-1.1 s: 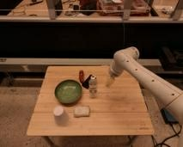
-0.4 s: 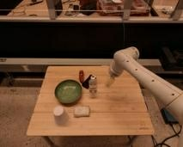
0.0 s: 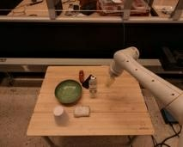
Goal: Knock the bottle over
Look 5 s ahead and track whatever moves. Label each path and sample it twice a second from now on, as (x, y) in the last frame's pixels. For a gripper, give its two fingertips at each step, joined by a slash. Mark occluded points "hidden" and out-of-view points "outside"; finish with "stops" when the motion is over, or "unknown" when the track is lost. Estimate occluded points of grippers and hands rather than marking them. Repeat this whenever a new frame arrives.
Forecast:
robot's right gripper: (111, 70)/(108, 86) (111, 70)/(108, 86) (111, 70)/(108, 86) (110, 70)/(109, 83) (114, 67)/(114, 73) (113, 66)/(114, 72) (113, 65)/(114, 71) (106, 73)/(106, 79) (100, 71)/(99, 76) (105, 65)/(104, 70) (99, 65)/(99, 71)

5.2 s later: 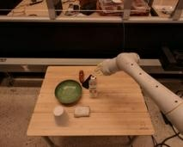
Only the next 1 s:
clear plastic bottle: (93, 87) (92, 94) (92, 101)
robot's right gripper: (97, 69)/(97, 75) (91, 75)/(92, 82) (91, 74)/(92, 82)

